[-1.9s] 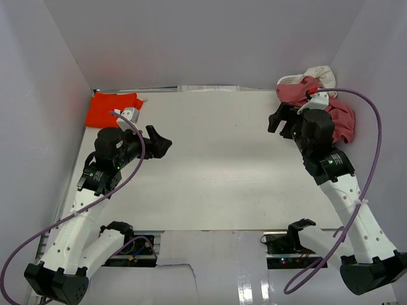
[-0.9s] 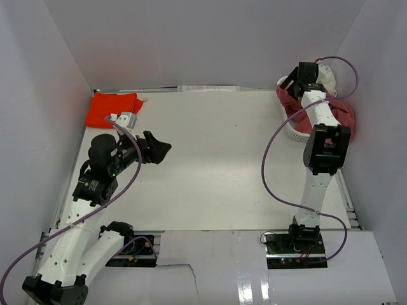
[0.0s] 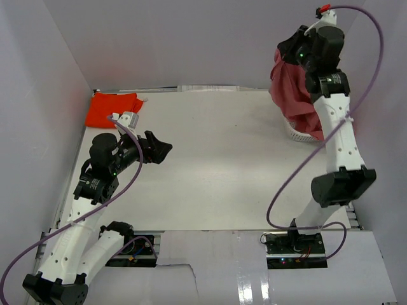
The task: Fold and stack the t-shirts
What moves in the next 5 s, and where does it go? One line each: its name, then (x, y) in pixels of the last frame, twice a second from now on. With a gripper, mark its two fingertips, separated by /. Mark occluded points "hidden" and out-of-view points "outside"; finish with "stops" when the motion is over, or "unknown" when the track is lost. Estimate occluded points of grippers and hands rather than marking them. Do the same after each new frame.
dusty red t-shirt: (303, 99) (280, 136) (250, 151) (236, 166) (234, 169) stops
robot's left gripper: (154, 141)/(171, 145) (152, 139)/(170, 143) (147, 140)/(166, 141) (141, 141)/(161, 141) (151, 147)/(170, 146) stops
robot's right gripper: (279, 45)/(279, 45) (260, 91)/(260, 91) (189, 139)/(189, 139) (190, 148)/(206, 136) (246, 147)/(267, 145) (231, 132)/(248, 129) (249, 123)/(260, 122) (247, 132)/(258, 131) (247, 130)/(259, 129) (245, 128)/(260, 126) (244, 124)/(255, 122)

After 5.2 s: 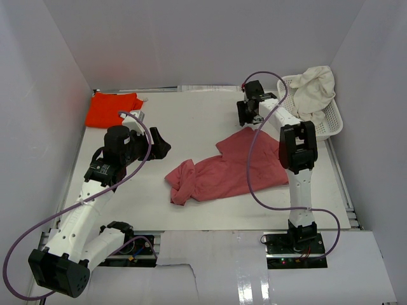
dusty red t-shirt: (234, 169) (234, 169) (234, 169) (232, 136) (234, 134) (237, 134) (266, 151) (264, 155) (263, 159) stops
robot's left gripper: (152, 146)/(170, 146) (152, 146)/(170, 146) (152, 146)/(170, 146) (159, 147)/(176, 147) (185, 130)/(197, 133) (207, 128)/(212, 131) (229, 133)/(229, 140) (245, 147)/(244, 154) (226, 139)/(241, 145) (225, 147)/(242, 154) (219, 156)/(231, 162)
robot's right gripper: (243, 125)/(254, 124) (248, 128)/(249, 128) (245, 129)/(245, 129) (264, 73)/(264, 73) (278, 74)/(278, 74) (301, 71)/(301, 71) (309, 81)/(309, 81) (305, 86)/(305, 86) (302, 96)/(302, 96) (300, 100)/(300, 100) (299, 101)/(299, 101)

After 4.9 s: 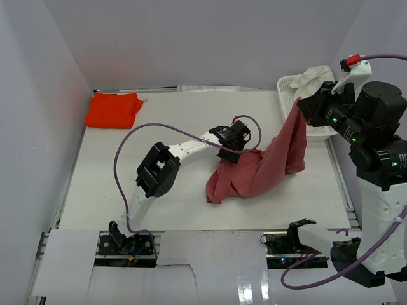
dusty red t-shirt: (261, 161) (257, 159) (231, 126) (207, 154) (201, 166) (201, 167) (201, 168) (207, 147) (214, 129) (220, 133) (226, 142)
robot's left gripper: (219, 154)/(232, 160) (224, 155)/(224, 155) (166, 90)/(166, 90) (144, 120)/(145, 120) (144, 145)/(164, 142) (154, 165)/(173, 166) (152, 171)/(159, 172) (182, 126)/(182, 126) (166, 86)/(166, 86) (144, 95)/(144, 95) (136, 95)/(136, 95)
robot's right gripper: (299, 101)/(300, 101) (297, 104)/(297, 104) (282, 82)/(282, 82) (282, 151)/(282, 151) (278, 166)/(278, 166) (276, 168)/(276, 168) (275, 169)/(275, 169) (263, 142)/(263, 142) (266, 63)/(266, 63) (285, 81)/(285, 81) (373, 122)/(373, 122)

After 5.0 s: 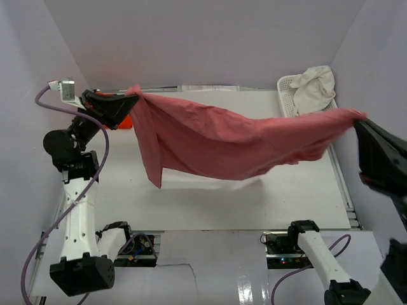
dusty red t-shirt: (225, 138) (235, 186) (210, 190) (214, 181) (215, 178) (214, 185) (213, 187) (211, 189) stops
robot's left gripper: (136, 95)/(136, 95) (141, 120)/(141, 120) (154, 147)/(154, 147) (167, 133)/(169, 131) (173, 133)/(173, 133) (173, 166)/(173, 166) (162, 185)/(175, 177) (149, 166)/(164, 156) (140, 168)/(151, 151) (144, 171)/(149, 152) (150, 173)/(153, 155)
robot's right gripper: (360, 111)/(360, 111) (350, 123)/(350, 123) (274, 121)/(274, 121) (266, 104)/(266, 104) (264, 109)/(264, 109) (264, 116)/(264, 116) (266, 128)/(266, 128) stops

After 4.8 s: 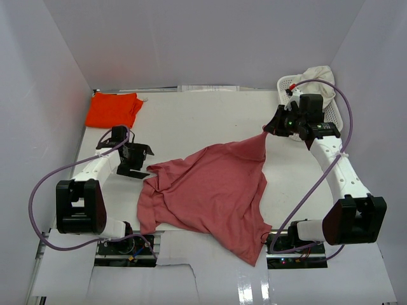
dusty red t-shirt: (211, 191) (211, 191) (211, 191) (211, 191) (210, 189) (210, 182) (214, 157) (221, 133) (225, 152) (227, 171) (220, 172)
robot's left gripper: (148, 174)/(153, 155) (150, 174)/(153, 157) (147, 173)/(148, 161) (149, 171)/(149, 164) (147, 165)/(147, 165) (146, 141)/(146, 141) (149, 91)/(149, 91) (128, 74)/(128, 74) (114, 83)/(114, 83) (79, 75)/(79, 75) (118, 76)/(118, 76)
robot's right gripper: (265, 129)/(265, 129) (265, 129)/(265, 129) (265, 129)/(265, 129) (265, 129)/(265, 129) (265, 130)/(265, 130) (267, 111)/(267, 111) (269, 77)/(269, 77) (312, 73)/(312, 73) (377, 116)/(377, 116) outside (319, 67)/(319, 67)

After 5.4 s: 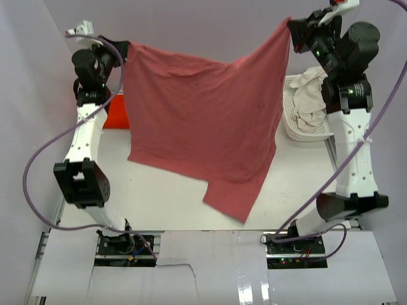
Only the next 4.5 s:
dusty red t-shirt: (209, 119) (232, 50) (217, 114) (209, 151) (205, 170) (222, 137) (236, 137) (227, 175) (205, 135) (208, 95)
robot's left gripper: (127, 41)/(127, 41) (114, 13)/(114, 13) (136, 129)/(136, 129) (129, 149)/(129, 149) (132, 144)/(132, 144) (126, 76)/(126, 76) (77, 80)/(77, 80) (105, 70)/(105, 70) (120, 47)/(120, 47) (130, 92)/(130, 92)
robot's right gripper: (291, 20)/(291, 20) outside (270, 149)/(270, 149) (276, 172)/(276, 172) (275, 150)/(275, 150) (292, 67)/(292, 67) outside (343, 68)/(343, 68) (292, 2)/(292, 2) (275, 88)/(275, 88)

